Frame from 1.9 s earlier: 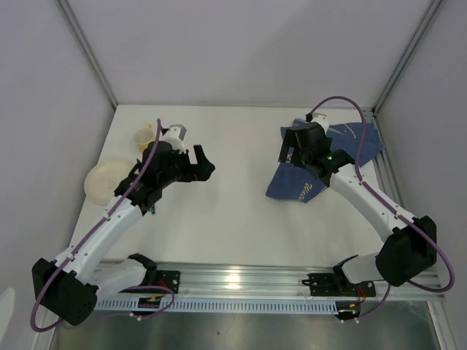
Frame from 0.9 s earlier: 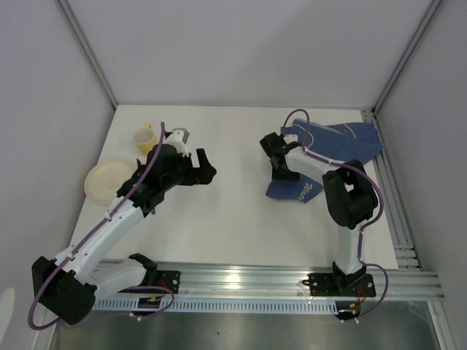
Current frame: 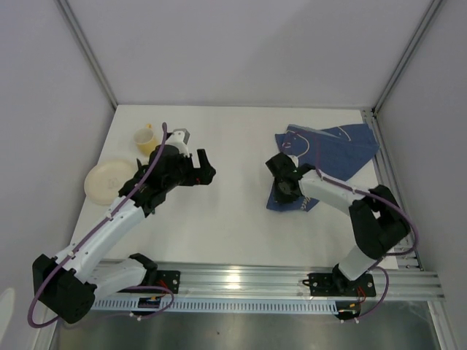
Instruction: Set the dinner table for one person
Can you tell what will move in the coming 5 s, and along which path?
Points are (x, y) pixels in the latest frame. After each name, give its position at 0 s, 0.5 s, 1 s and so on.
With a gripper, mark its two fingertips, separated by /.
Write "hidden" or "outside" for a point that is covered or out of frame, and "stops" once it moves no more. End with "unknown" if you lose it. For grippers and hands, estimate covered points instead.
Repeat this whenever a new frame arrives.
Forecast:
blue cloth placemat: (320, 161) (320, 161) (320, 161) (320, 160) (317, 163) (311, 170) (307, 176) (311, 174) (311, 176) (309, 183) (309, 183)
robot's left gripper: (191, 171)/(214, 171) (192, 173)/(216, 172) (193, 173)/(216, 173) (193, 172)/(216, 172) (193, 172)/(217, 173) (193, 172)/(216, 172) (190, 170)/(214, 171) (216, 165)/(238, 165) (255, 166)/(271, 165) (257, 171)/(271, 167) (253, 175)/(263, 170)
robot's right gripper: (282, 201)/(282, 201) (297, 216)/(312, 220) (275, 215)/(297, 218) (266, 203)/(287, 205) (276, 203)/(278, 203) (265, 210)/(265, 210) (296, 220)/(296, 220) (319, 205)/(333, 216) (318, 198)/(335, 211) (321, 197)/(338, 210) (323, 197)/(340, 211)

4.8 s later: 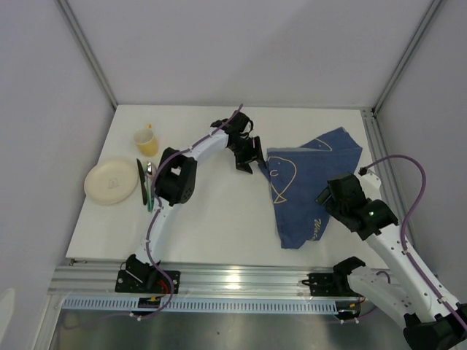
blue cloth placemat: (309, 183) (309, 183) (309, 183) (309, 183) (309, 183) (299, 181) (285, 182) (269, 195) (261, 208) (259, 210) (257, 209)
robot's left gripper: (254, 173)/(266, 168) (260, 175)/(260, 175) (247, 166)/(248, 166) (226, 170)/(235, 169) (221, 174)/(230, 173) (220, 174)/(229, 173) (209, 171)/(218, 169) (192, 164)/(202, 162) (189, 164)/(200, 162) (183, 167)/(194, 164) (175, 165)/(187, 162)
robot's right gripper: (322, 197)/(339, 211) (314, 195)/(332, 207) (287, 169)/(305, 177) (263, 158)/(280, 163) (265, 161)/(278, 163) (273, 162)/(273, 162) (238, 170)/(238, 170) (231, 210)/(231, 210) (222, 226)/(229, 221) (221, 227)/(233, 221) (221, 229)/(233, 221)

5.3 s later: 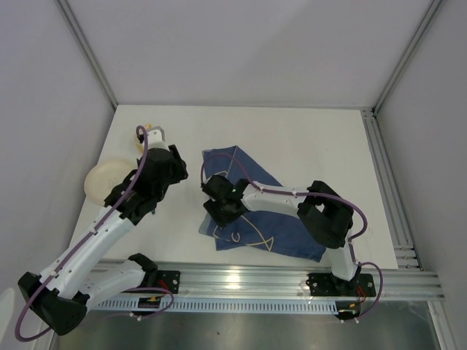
blue cloth placemat: (257, 209) (257, 209) (257, 209) (257, 209) (257, 208) (258, 207) (258, 205) (261, 191) (265, 183) (270, 182) (270, 182)
robot's left gripper: (172, 166)/(184, 163) (165, 164)/(178, 161) (164, 167)/(177, 164) (164, 169)/(177, 166) (164, 168)/(177, 165) (164, 167)/(177, 165) (165, 159)/(177, 155) (187, 175)/(198, 173) (202, 176)/(217, 174) (228, 190)/(244, 190) (235, 191)/(251, 191)
robot's right gripper: (221, 226)/(233, 217) (213, 234)/(224, 222) (210, 233)/(219, 220) (205, 238)/(213, 224) (207, 231)/(212, 224) (214, 223)/(214, 223) (234, 173)/(234, 173) (283, 123)/(283, 123) (319, 116)/(319, 116) (332, 122)/(332, 122) (321, 129)/(337, 132)

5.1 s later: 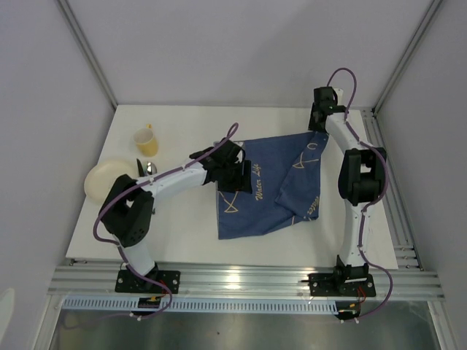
blue cloth placemat: (270, 182) (270, 182) (270, 182) (269, 183) (256, 188) (248, 191) (247, 191) (245, 192) (244, 192) stops
robot's left gripper: (236, 192)/(251, 192) (238, 198)/(253, 199) (230, 206)/(244, 206) (224, 207)/(237, 209) (212, 213)/(225, 214) (200, 214)/(214, 212) (199, 214)/(212, 212) (199, 214)/(212, 213) stops
robot's right gripper: (318, 129)/(336, 132) (292, 134)/(312, 136) (288, 158)/(309, 161) (285, 174)/(306, 177) (278, 184)/(298, 186) (254, 212)/(273, 208) (263, 220)/(263, 220) (262, 215)/(272, 213) (253, 211)/(265, 208) (250, 211)/(256, 210) (258, 205)/(259, 205)

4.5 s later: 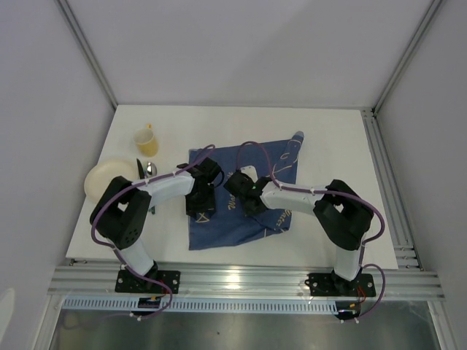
blue cloth placemat: (242, 193) (242, 194) (242, 195) (246, 196) (254, 200) (259, 201) (260, 201) (260, 201) (260, 201) (255, 197) (252, 185)
robot's left gripper: (196, 217)/(209, 215) (196, 217)/(209, 216) (189, 221)/(202, 221) (187, 222)/(200, 222) (186, 220)/(200, 220) (188, 214)/(202, 214) (203, 199)/(217, 198) (211, 192)/(225, 191) (213, 201)/(224, 200) (213, 205)/(224, 205) (211, 195)/(222, 195)
robot's right gripper: (251, 211)/(256, 210) (259, 204)/(260, 204) (289, 211)/(289, 211) (318, 218)/(318, 218) (328, 234)/(329, 234) (308, 212)/(329, 230) (299, 178)/(320, 188) (280, 179)/(283, 180) (270, 192)/(270, 192) (262, 193)/(262, 193) (259, 178)/(259, 178)

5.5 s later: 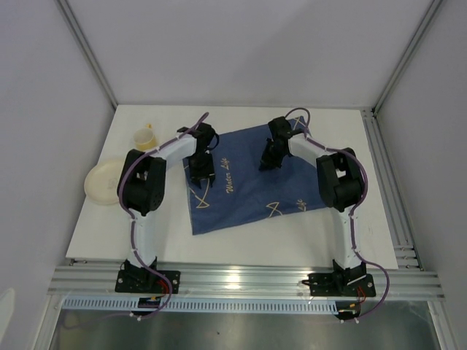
robot's left gripper: (202, 187)/(211, 186) (194, 160)/(210, 157) (173, 170)/(191, 167) (169, 173)/(188, 169) (167, 174)/(186, 171) (167, 175)/(186, 172) (174, 177)/(192, 175) (177, 178)/(196, 176) stops
robot's right gripper: (261, 169)/(261, 169) (244, 161)/(244, 161) (221, 195)/(221, 195) (206, 203)/(206, 203) (193, 191)/(193, 191) (196, 179)/(196, 179) (223, 156)/(224, 156) (279, 168)/(279, 168) (284, 176)/(284, 176) (296, 180)/(297, 180) (301, 194)/(301, 194)

